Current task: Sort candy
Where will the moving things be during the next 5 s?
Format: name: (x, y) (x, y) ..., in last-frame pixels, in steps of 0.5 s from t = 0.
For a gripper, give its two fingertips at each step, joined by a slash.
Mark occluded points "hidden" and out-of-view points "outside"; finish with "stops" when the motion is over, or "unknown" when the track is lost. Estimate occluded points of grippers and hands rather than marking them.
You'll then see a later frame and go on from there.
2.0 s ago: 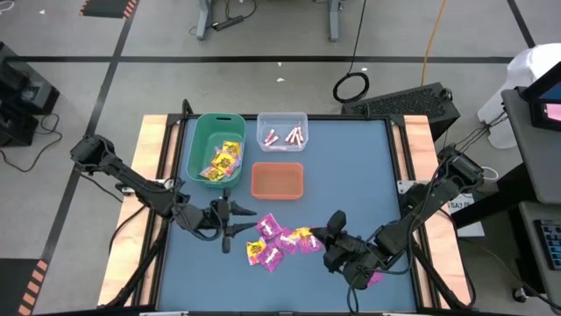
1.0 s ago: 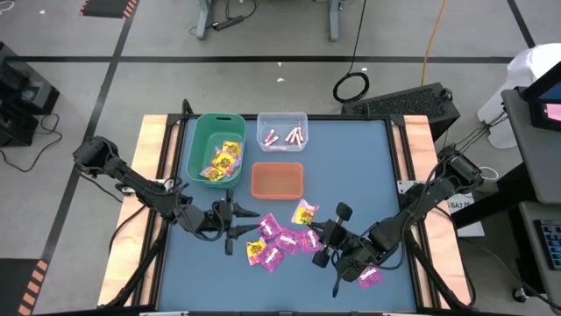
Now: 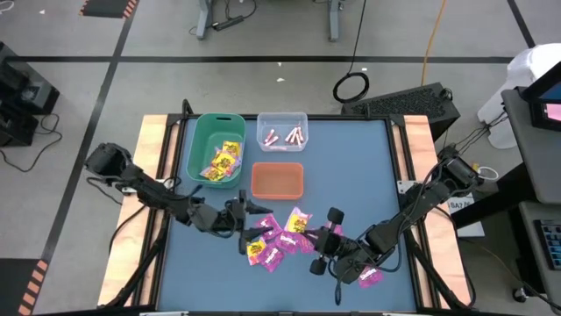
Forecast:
yellow candy packet: (298, 221) (297, 223) (296, 225) (285, 212) (258, 179) (240, 156) (234, 149) (229, 143) stops
robot's left gripper: (273, 212)/(274, 229) (289, 217)/(288, 232) (293, 221)/(291, 233) (291, 230)/(291, 230) (275, 212)/(275, 213) (229, 145)/(230, 145) (220, 142)/(221, 142) (220, 145)/(224, 149) (232, 184)/(234, 191) (240, 232)/(240, 240) (243, 235)/(247, 248)
robot's right gripper: (301, 231)/(301, 231) (300, 233)/(300, 233) (300, 233)/(300, 233) (299, 233)/(300, 232) (300, 237)/(304, 228) (300, 242)/(303, 232) (300, 243)/(303, 233) (300, 244)/(303, 233) (299, 245)/(302, 235) stops

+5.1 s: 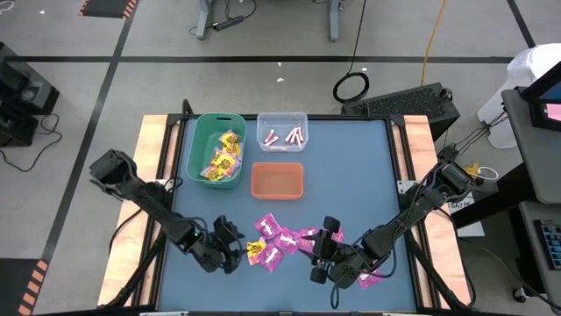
yellow candy packet: (256, 251) (258, 248) (259, 245) (261, 242) (261, 228) (261, 213) (260, 208) (259, 209) (258, 211) (258, 209) (259, 203)
pink candy packet: (271, 257) (274, 260) (277, 264) stops
robot's left gripper: (245, 237)/(249, 251) (248, 242)/(252, 257) (252, 247)/(253, 250) (255, 239)/(255, 239) (251, 202)/(251, 202) (252, 205)/(252, 205) (253, 206)/(253, 207) (253, 206)/(253, 206) (253, 208)/(253, 208) (254, 208)/(253, 208) (252, 199)/(252, 199)

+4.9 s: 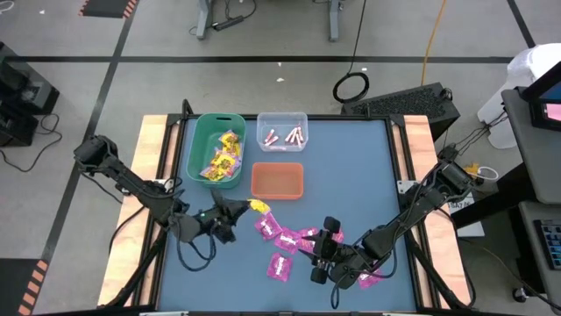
yellow candy packet: (259, 207) (255, 184) (253, 177) (236, 154) (227, 143) (227, 150) (226, 159) stops
robot's left gripper: (253, 203)/(253, 203) (248, 185)/(248, 185) (248, 182)/(248, 182) (227, 151)/(228, 151) (213, 143)/(213, 143) (217, 150)/(217, 151) (217, 149)/(222, 152) (234, 156)/(238, 162) (253, 201)/(254, 210) (267, 215)/(267, 225) (267, 215)/(268, 225)
robot's right gripper: (299, 249)/(302, 238) (299, 249)/(302, 238) (299, 249)/(302, 238) (299, 249)/(302, 238) (299, 249)/(302, 238) (299, 248)/(302, 238) (299, 249)/(303, 238) (309, 263)/(310, 252) (333, 258)/(335, 245) (334, 252)/(338, 240) (334, 247)/(338, 238)

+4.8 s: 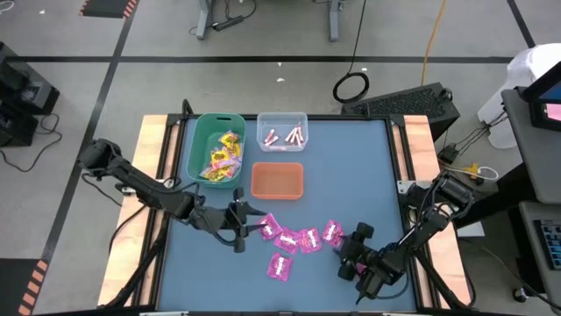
pink candy packet: (332, 232) (331, 233) (332, 235) (325, 234) (320, 210) (324, 189) (325, 189) (324, 189) (321, 190) (317, 191) (316, 172)
robot's right gripper: (334, 248)/(339, 237) (335, 247)/(337, 243) (335, 247)/(335, 247) (330, 243)/(330, 243) (327, 213)/(327, 213) (335, 196)/(335, 196) (335, 196)/(335, 196) (334, 197)/(334, 197) (332, 198)/(332, 198) (324, 196)/(324, 196) (321, 176)/(321, 176)

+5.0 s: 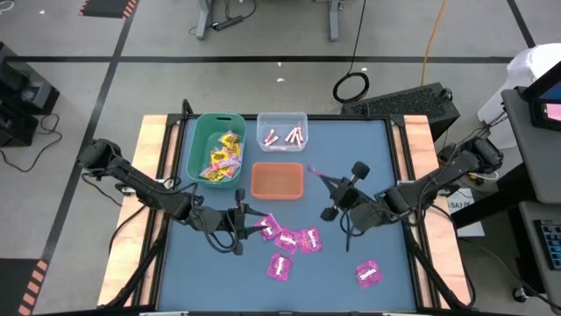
pink candy packet: (316, 172) (301, 165) (296, 172) (292, 180) (288, 184) stops
robot's left gripper: (269, 216)/(268, 226) (268, 212)/(268, 222) (267, 212)/(267, 222) (266, 212)/(266, 222) (257, 225)/(258, 234) (258, 235)/(258, 253) (264, 238)/(263, 253) (269, 237)/(268, 248) (269, 233)/(269, 240) (269, 232)/(269, 232) (270, 232)/(270, 232)
robot's right gripper: (321, 176)/(321, 176) (308, 169)/(308, 169) (289, 180)/(289, 180) (287, 184)/(288, 182) (292, 196)/(295, 189) (301, 229)/(301, 221) (303, 239)/(303, 231) (302, 239)/(302, 231) (302, 239)/(302, 231) (302, 239)/(302, 231) (299, 243)/(299, 235)

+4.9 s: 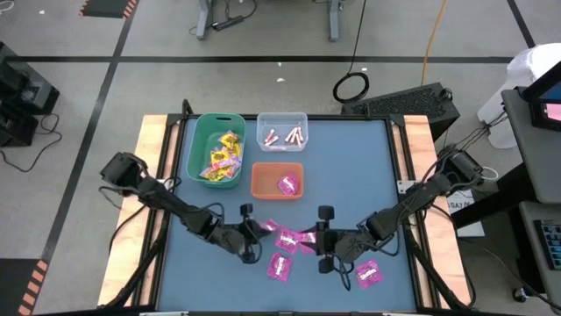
pink candy packet: (271, 226) (272, 230) (273, 234) (272, 234) (269, 232) (271, 232) (269, 211) (261, 182) (261, 183) (261, 198) (261, 212)
robot's left gripper: (270, 232)/(270, 232) (270, 231)/(270, 231) (269, 234)/(269, 234) (268, 231)/(268, 234) (265, 228)/(265, 240) (267, 232)/(267, 233) (264, 212)/(264, 212) (253, 185)/(253, 185) (254, 185)/(254, 185) (254, 200)/(254, 200) (251, 210)/(251, 210)
robot's right gripper: (300, 241)/(300, 233) (287, 237)/(289, 229) (275, 240)/(276, 232) (276, 236)/(276, 235) (275, 233)/(275, 233) (275, 233)/(275, 233) (290, 223)/(291, 216) (293, 237)/(294, 229) stops

